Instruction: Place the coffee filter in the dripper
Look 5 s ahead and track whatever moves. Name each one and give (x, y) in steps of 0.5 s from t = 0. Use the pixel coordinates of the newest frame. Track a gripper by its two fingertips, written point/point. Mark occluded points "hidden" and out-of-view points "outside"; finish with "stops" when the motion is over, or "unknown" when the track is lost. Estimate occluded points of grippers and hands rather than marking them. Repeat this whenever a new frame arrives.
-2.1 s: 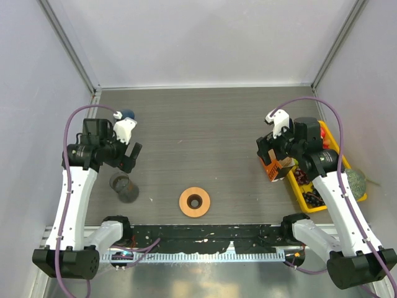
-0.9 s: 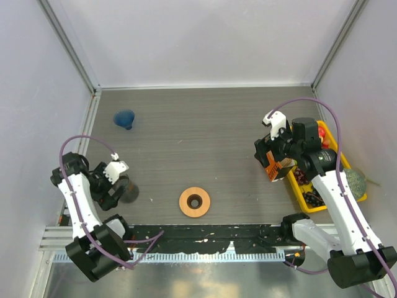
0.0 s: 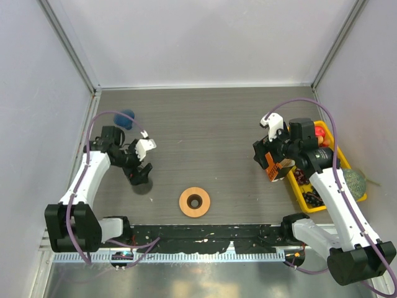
glass carafe: (140, 180) (140, 179) (141, 179) (147, 175) (172, 161) (194, 155) (200, 158) stops
robot's left gripper: (140, 164)/(148, 181) (129, 165)/(142, 182) (126, 175)/(140, 186) (134, 170)/(144, 181) (165, 150)/(167, 164) (193, 143)/(188, 157) (200, 144)/(192, 162) (184, 122)/(183, 145) (168, 180)/(178, 183) (176, 194)/(183, 191) (184, 197)/(186, 197)

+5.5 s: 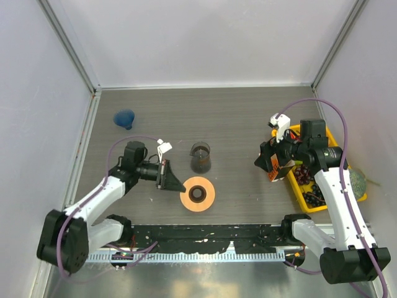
wooden ring holder: (197, 194) (202, 159) (203, 143) (202, 144) (200, 147) stops
robot's left gripper: (185, 188)/(185, 189) (189, 151)/(189, 151) (190, 139)/(190, 138) (189, 142)/(189, 141) (187, 146)/(187, 145) (187, 147)/(187, 146) (185, 152)/(187, 148) (179, 151)/(183, 148) (156, 146)/(162, 147) (106, 122)/(119, 120) (106, 118)/(116, 113)

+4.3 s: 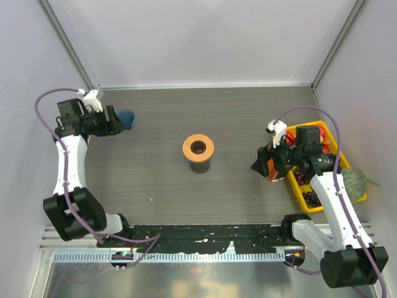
blue cone dripper: (124, 119) (124, 119) (124, 119) (126, 119) (144, 116) (177, 132) (188, 137) (175, 136) (178, 143) (174, 138) (192, 135)
robot's left gripper: (114, 127)/(126, 127) (104, 117)/(116, 113) (109, 120)/(117, 116) (116, 120)/(118, 118) (130, 119)/(130, 119) (171, 128)/(172, 128) (182, 132)/(182, 132) (164, 133)/(164, 133) (168, 140)/(169, 140) (166, 137)/(166, 137) (184, 128)/(184, 128)
robot's right gripper: (252, 167)/(266, 155) (252, 165)/(267, 153) (251, 165)/(266, 154) (251, 165)/(265, 154) (251, 158)/(267, 146) (245, 151)/(260, 137) (242, 152)/(257, 138) (234, 154)/(248, 141) (234, 154)/(248, 141) (234, 154)/(248, 141) (231, 143)/(246, 130)

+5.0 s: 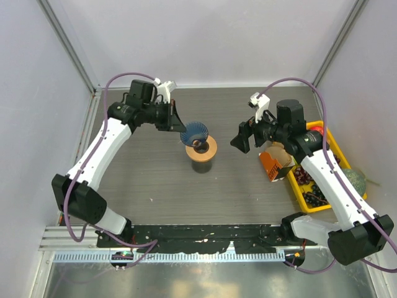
blue cone dripper: (194, 135) (198, 136) (201, 138) (202, 140) stops
robot's left gripper: (185, 129)/(185, 129) (190, 131)/(191, 131) (192, 133)/(193, 133) (190, 133)/(195, 132) (185, 131)/(190, 131) (188, 135)/(192, 135) (191, 136)/(193, 136) stops
robot's right gripper: (231, 143)/(246, 130) (231, 143)/(245, 130) (231, 143)/(245, 131) (231, 144)/(245, 131) (220, 142)/(232, 134) (215, 138)/(223, 134) (212, 137)/(217, 135) (209, 135)/(213, 133) stops

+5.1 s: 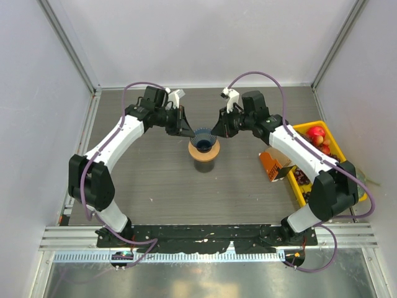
robot's left gripper: (194, 136)/(195, 136) (195, 135)/(196, 135) (195, 136)/(196, 136) (195, 138)/(199, 138) (189, 133)/(200, 133) (176, 131)/(185, 131) (171, 139)/(180, 142) (172, 141)/(180, 143) (173, 140)/(181, 142) (175, 138)/(183, 140) (175, 135)/(183, 137)
robot's right gripper: (212, 133)/(213, 133) (213, 134)/(214, 133) (213, 134)/(214, 133) (213, 136)/(216, 134) (210, 139)/(220, 133) (227, 137)/(241, 123) (274, 142)/(287, 133) (276, 143)/(287, 137) (280, 142)/(281, 142) (278, 139)/(279, 139) (280, 137)/(280, 137)

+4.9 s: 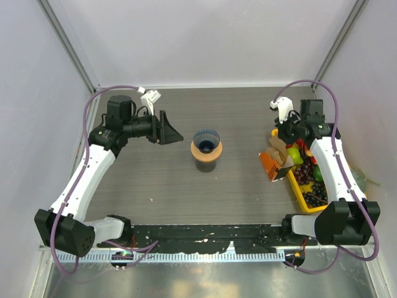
brown paper coffee filter: (278, 149) (277, 154) (278, 155) (279, 154) (280, 153) (280, 153) (280, 153) (281, 152) (283, 146) (286, 124) (262, 118)
robot's left gripper: (175, 135)/(183, 137) (175, 135)/(183, 137) (175, 134)/(184, 137) (176, 134)/(184, 136) (176, 134)/(184, 136) (176, 134)/(184, 136) (177, 134)/(185, 136) (177, 135)/(185, 136) (176, 134)/(185, 136) (166, 120)/(180, 128) (180, 111)/(197, 129)
robot's right gripper: (279, 136)/(280, 136) (278, 143)/(281, 141) (281, 142)/(287, 139) (282, 143)/(287, 140) (282, 141)/(286, 140) (283, 142)/(287, 140) (282, 143)/(286, 142) (283, 142)/(283, 142) (287, 133)/(288, 133) (293, 111)/(293, 111) (277, 107)/(277, 107)

